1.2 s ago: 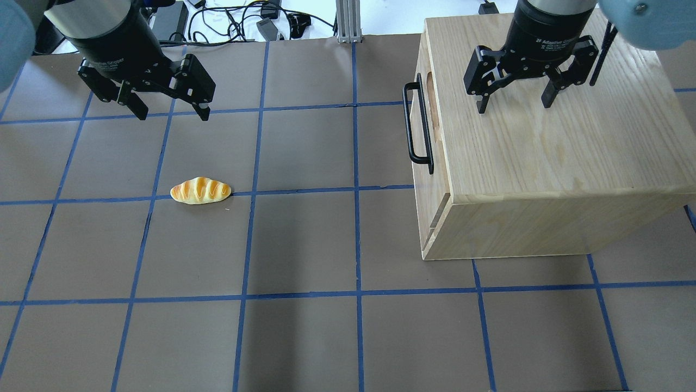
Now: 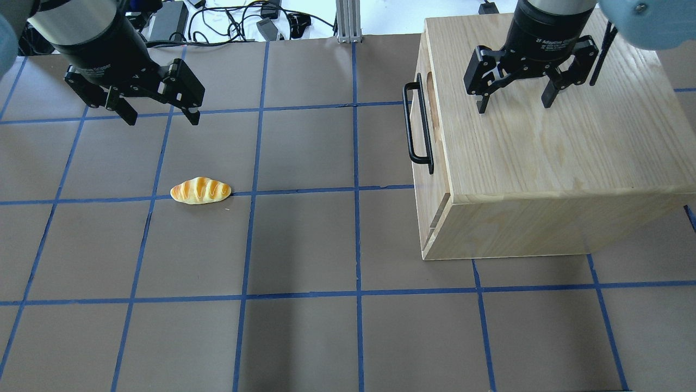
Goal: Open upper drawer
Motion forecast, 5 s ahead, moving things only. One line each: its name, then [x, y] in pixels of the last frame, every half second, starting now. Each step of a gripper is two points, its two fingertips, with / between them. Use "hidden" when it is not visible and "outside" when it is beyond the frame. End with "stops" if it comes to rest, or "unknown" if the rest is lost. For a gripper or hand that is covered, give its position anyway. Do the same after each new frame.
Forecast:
wooden upper drawer with black handle: [499, 132] [499, 132] [499, 132] [499, 132] [499, 132] [499, 132] [496, 132] [491, 132] [485, 132] [472, 132] [457, 133]
robot's left gripper: [139, 121]/[196, 121] [141, 123]/[198, 120] [211, 106]/[260, 92] [299, 110]/[343, 86] [349, 122]/[391, 95] [368, 133]/[410, 108] [374, 137]/[415, 114] [370, 138]/[412, 118] [357, 136]/[400, 121] [337, 132]/[381, 119] [323, 130]/[367, 118]

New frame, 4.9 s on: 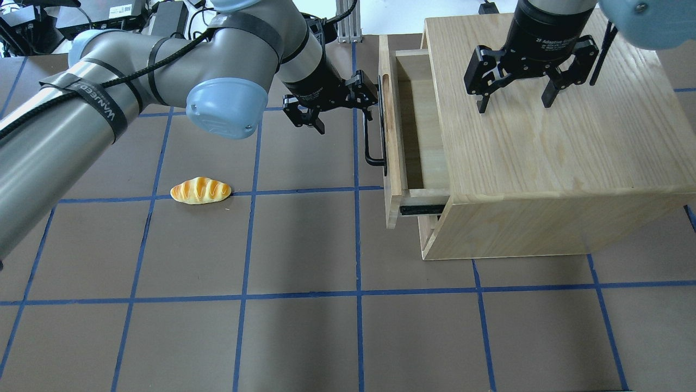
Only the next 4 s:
wooden upper drawer with black handle: [458, 133] [449, 133] [423, 134] [396, 135] [381, 135] [371, 136] stops
robot's left gripper: [325, 130]/[368, 118] [309, 129]/[352, 118] [288, 127]/[331, 116] [265, 130]/[307, 119] [241, 130]/[284, 120] [204, 125]/[255, 116] [152, 116]/[210, 111] [130, 111]/[189, 106] [131, 110]/[190, 105]

